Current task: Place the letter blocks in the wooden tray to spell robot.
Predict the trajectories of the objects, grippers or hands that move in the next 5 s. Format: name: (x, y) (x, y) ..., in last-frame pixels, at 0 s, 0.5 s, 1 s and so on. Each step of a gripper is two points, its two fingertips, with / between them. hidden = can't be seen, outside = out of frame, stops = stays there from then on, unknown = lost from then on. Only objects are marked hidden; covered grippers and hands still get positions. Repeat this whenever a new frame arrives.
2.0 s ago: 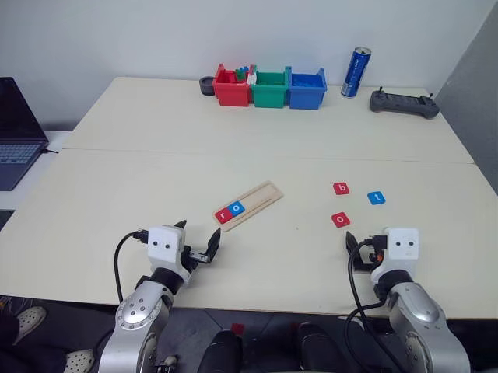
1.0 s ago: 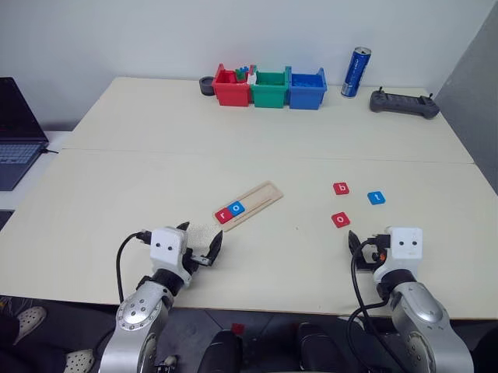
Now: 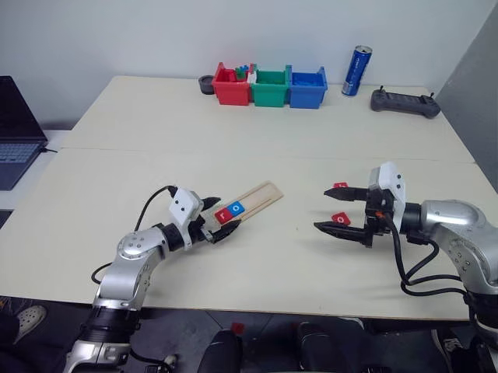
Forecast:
wooden tray: (248, 206) (249, 206) (249, 205) (249, 204) (257, 211) (289, 241) (300, 248) stops
red letter r block: (223, 215) (224, 215) (224, 214) (223, 213) (230, 218) (254, 237) (268, 240) stops
blue letter o block: (236, 208) (237, 208) (237, 207) (237, 207) (244, 213) (271, 236) (284, 242) stops
left gripper: (221, 198)/(241, 220) (225, 198)/(244, 220) (226, 200)/(242, 221) (226, 201)/(240, 222) (233, 207)/(246, 229) (265, 224)/(265, 256) (279, 230)/(277, 260) (281, 230)/(278, 260) (280, 227)/(279, 256) (274, 225)/(277, 257) (268, 223)/(274, 257)
right gripper: (314, 224)/(324, 193) (309, 227)/(317, 197) (307, 227)/(316, 197) (305, 228)/(315, 197) (309, 216)/(321, 183) (333, 262)/(336, 221) (336, 261)/(341, 221) (337, 257)/(343, 217) (337, 254)/(344, 216) (343, 250)/(357, 218) (349, 245)/(369, 220)

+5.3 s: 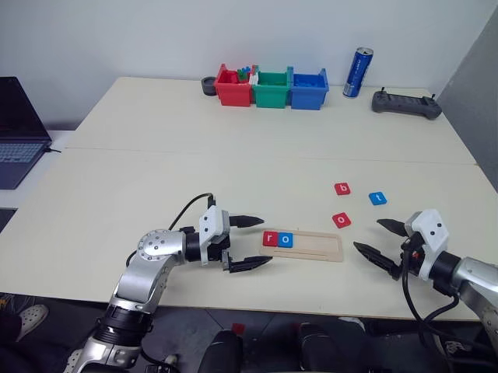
red letter b block: (342, 189) (342, 189) (341, 188) (341, 188) (341, 188) (340, 188) (339, 185) (347, 185) (377, 216) (369, 241) (368, 242)
left gripper: (265, 221)/(273, 257) (262, 220)/(273, 255) (260, 218)/(272, 254) (259, 217)/(271, 252) (255, 215)/(268, 249) (254, 214)/(267, 249) (254, 216)/(268, 250) (255, 218)/(269, 252) (257, 222)/(269, 257) stops
right gripper: (353, 242)/(377, 221) (359, 239)/(385, 219) (359, 229)/(386, 211) (341, 203)/(369, 186) (328, 192)/(354, 175) (328, 190)/(349, 178) (331, 186)/(346, 180) (340, 188)/(355, 182) (369, 220)/(385, 213) (360, 244)/(378, 238) (360, 245)/(378, 239)

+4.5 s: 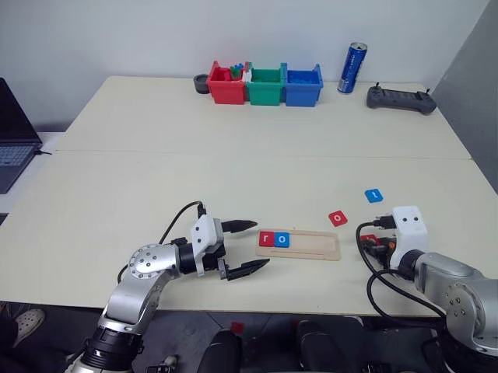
red letter b block: (369, 241) (368, 242) (368, 243) (368, 243) (367, 243) (368, 243) (365, 245) (345, 242) (317, 237) (304, 236) (299, 237)
right gripper: (360, 244)/(378, 238) (360, 245)/(378, 239) (363, 247)/(379, 235) (370, 252)/(381, 227) (373, 255)/(378, 222) (366, 259)/(367, 226) (363, 257)/(363, 234) (344, 251)/(344, 234) (315, 245)/(316, 228) (303, 245)/(303, 227) (298, 245)/(298, 228)

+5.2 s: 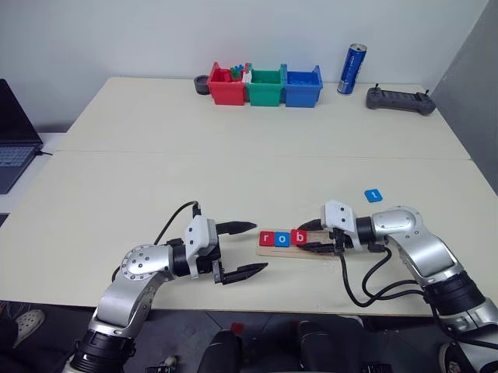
right gripper: (296, 246)/(297, 228) (296, 252)/(296, 223) (297, 242)/(298, 232) (293, 249)/(295, 245) (290, 250)/(292, 247) (297, 244)/(300, 239) (333, 235)/(340, 216) (339, 242)/(360, 217) (338, 226)/(359, 203) (324, 220)/(342, 203) (328, 220)/(344, 208)

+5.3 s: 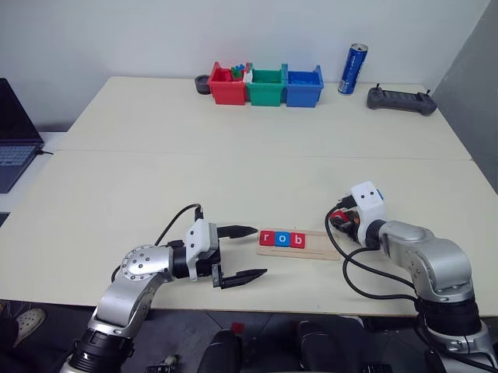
red letter o block: (338, 218) (355, 228) (367, 239) (368, 242) (367, 242) (367, 242) (367, 241) (356, 234) (330, 231) (315, 235) (311, 239)
right gripper: (330, 220)/(345, 211) (346, 231)/(363, 224) (355, 240)/(379, 234) (352, 240)/(382, 231) (363, 246)/(377, 224) (369, 253)/(370, 220) (363, 251)/(364, 229) (351, 242)/(352, 225) (326, 239)/(327, 222) (310, 243)/(311, 226) (306, 248)/(307, 231)

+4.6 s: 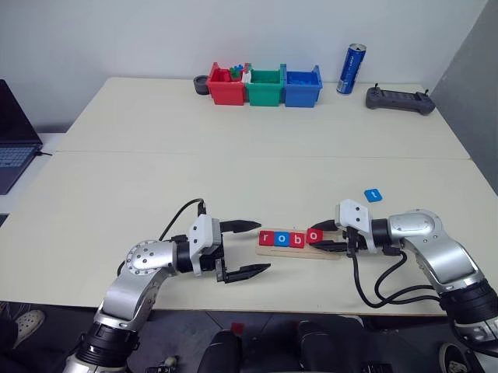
blue letter t block: (373, 195) (373, 195) (373, 195) (373, 195) (374, 196) (375, 196) (375, 196) (375, 196) (373, 195) (374, 195) (377, 206)
right gripper: (309, 244)/(310, 227) (306, 249)/(307, 232) (307, 248)/(308, 231) (307, 253)/(309, 228) (326, 242)/(335, 216) (349, 226)/(367, 202) (363, 213)/(390, 197) (367, 202)/(394, 189) (363, 196)/(391, 186) (365, 196)/(385, 188) (370, 209)/(386, 202)

